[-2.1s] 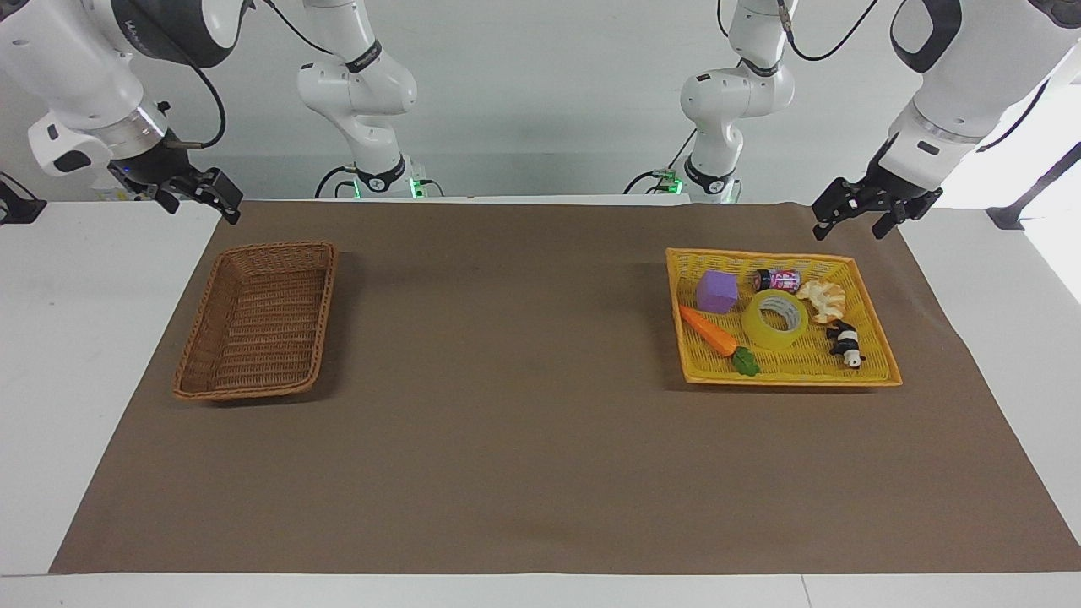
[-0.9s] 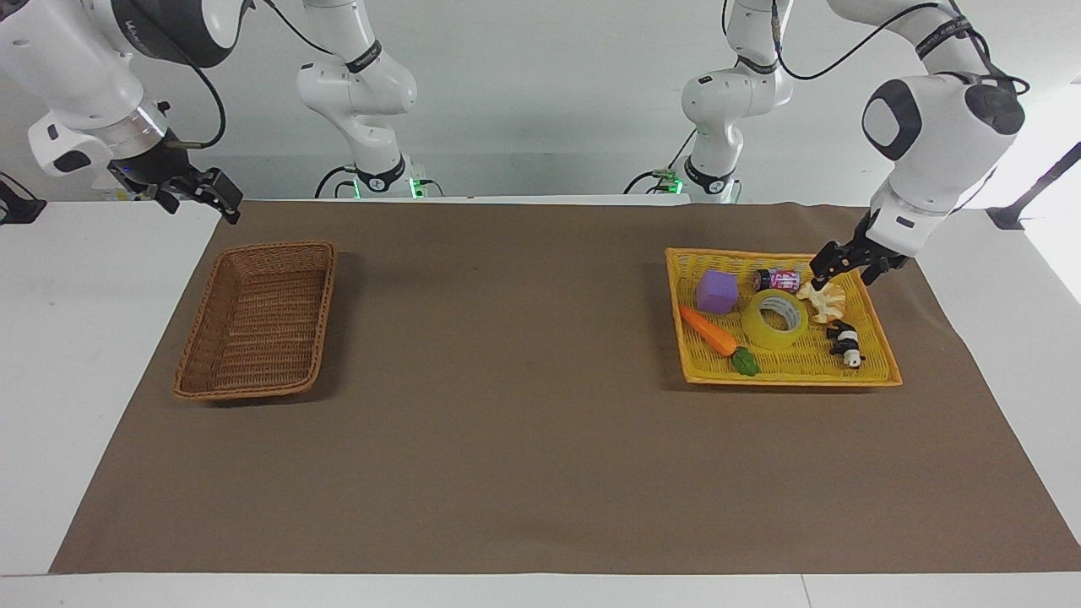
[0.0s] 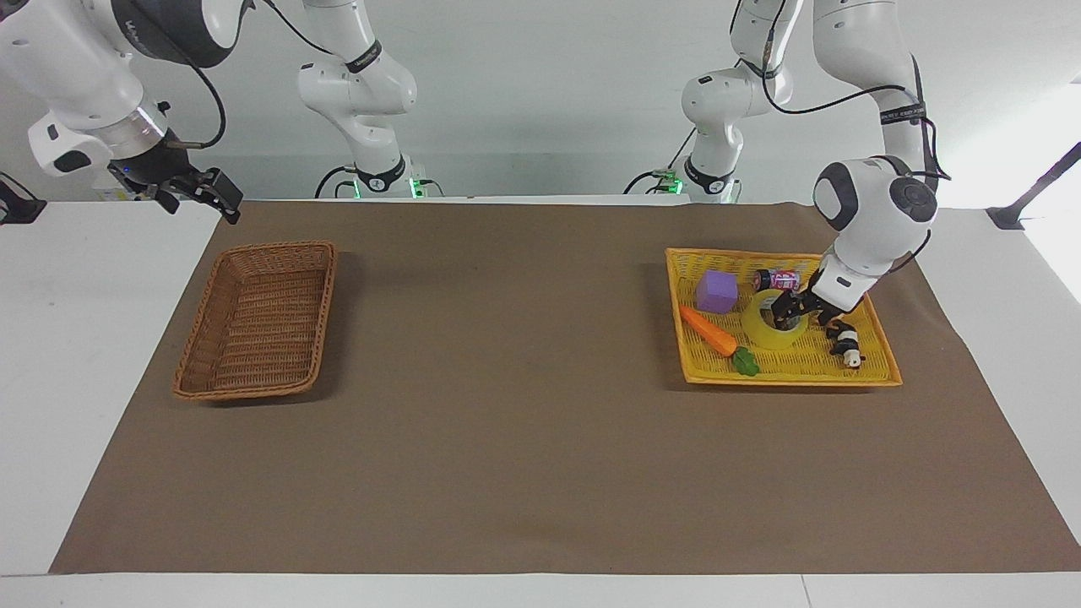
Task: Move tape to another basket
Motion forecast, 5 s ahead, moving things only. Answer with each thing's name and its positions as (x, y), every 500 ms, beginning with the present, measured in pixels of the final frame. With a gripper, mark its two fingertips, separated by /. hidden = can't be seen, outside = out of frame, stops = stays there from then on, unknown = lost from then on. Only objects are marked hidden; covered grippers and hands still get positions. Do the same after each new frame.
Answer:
yellow tape roll: (775, 319) (775, 319) (773, 320) (758, 323) (737, 327) (643, 327) (613, 321) (613, 321) (607, 319) (594, 312) (586, 306)
robot's left gripper: (780, 326)/(821, 323) (777, 324)/(814, 322) (786, 324)/(797, 323) (792, 324)/(801, 323) (779, 327)/(789, 326) (642, 328)/(653, 328) (632, 325)/(642, 325) (630, 325)/(641, 326) (628, 326)/(639, 326) (608, 317)/(619, 319) (604, 315)/(615, 318)
robot's right gripper: (176, 209)/(233, 219) (176, 209)/(233, 219) (176, 209)/(233, 219) (176, 209)/(233, 219) (176, 209)/(233, 219) (178, 209)/(235, 219) (211, 219)/(266, 218) (270, 229)/(309, 208) (364, 267)/(390, 234) (442, 309)/(467, 277) (490, 309)/(518, 276)

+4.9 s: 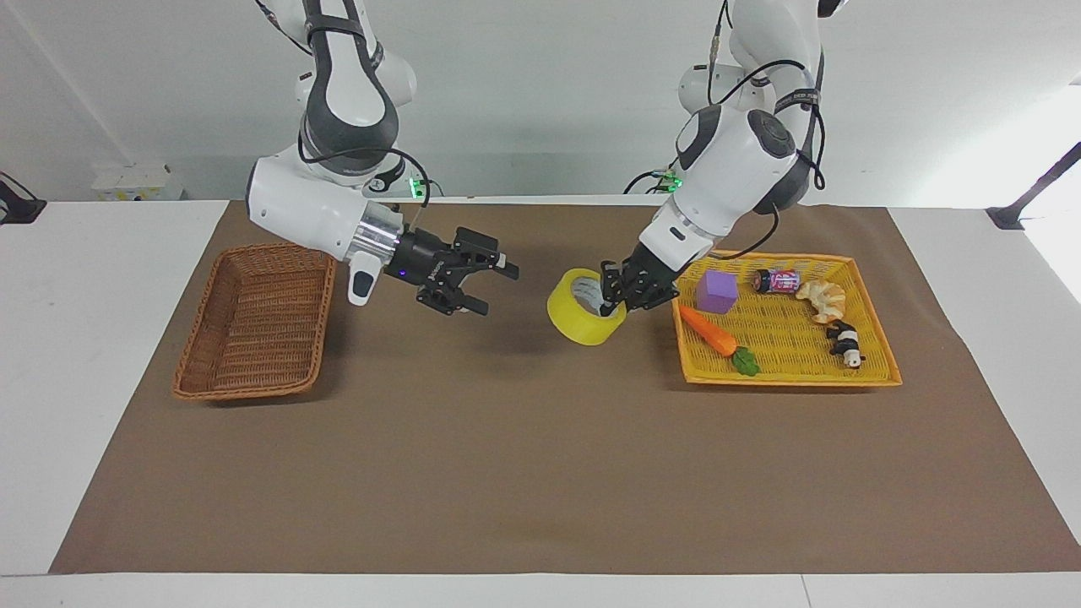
yellow tape roll: (586, 306) (586, 304) (586, 304) (586, 304) (586, 304) (586, 304) (584, 306) (507, 313) (332, 281) (282, 282) (279, 296)
robot's left gripper: (605, 316)/(615, 318) (604, 314)/(614, 316) (604, 313)/(615, 316) (604, 313)/(615, 316) (604, 313)/(615, 316) (604, 313)/(615, 315) (596, 302)/(628, 309) (706, 255)/(751, 263) (826, 258)/(875, 260) (841, 258)/(890, 259) (849, 240)/(901, 240)
robot's right gripper: (488, 308)/(517, 275) (524, 312)/(553, 281) (536, 319)/(567, 290) (548, 315)/(578, 286) (552, 314)/(578, 290) (559, 312)/(576, 295) (557, 313)/(575, 297) (481, 323)/(494, 308) (289, 289)/(296, 274) (253, 285)/(258, 271) (259, 308)/(266, 295)

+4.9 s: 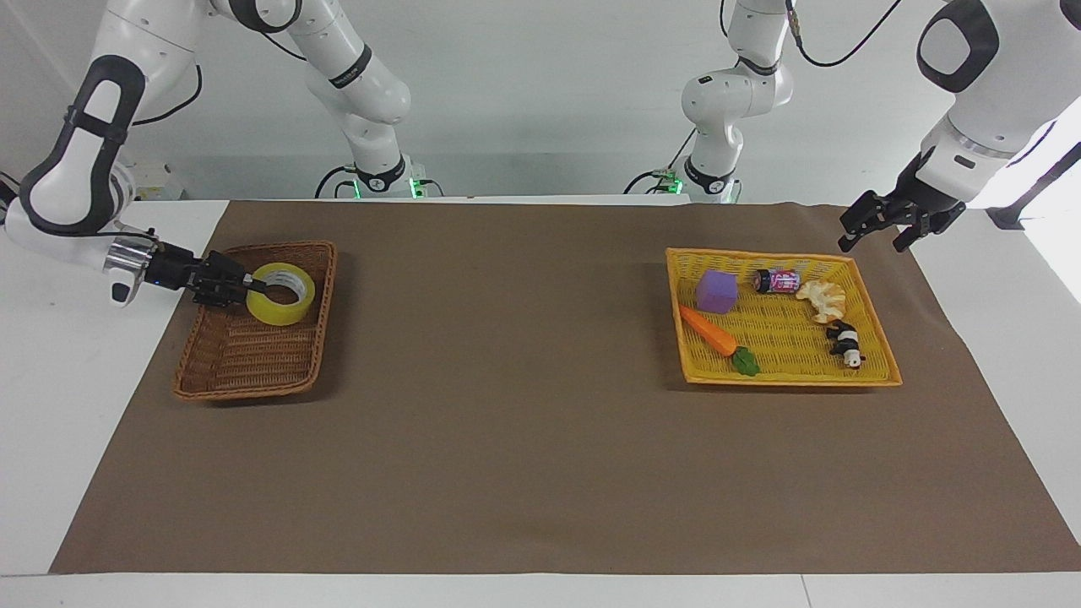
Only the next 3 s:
robot's left gripper: (846, 248)/(897, 247) (847, 239)/(902, 238) (850, 235)/(905, 233) (835, 232)/(892, 233) (825, 232)/(882, 234) (828, 232)/(886, 234) (839, 233)/(896, 233)
robot's right gripper: (259, 302)/(265, 289) (251, 312)/(261, 294) (207, 307)/(234, 281) (191, 277)/(238, 260) (180, 219)/(239, 216) (186, 226)/(244, 226) (172, 228)/(232, 228)

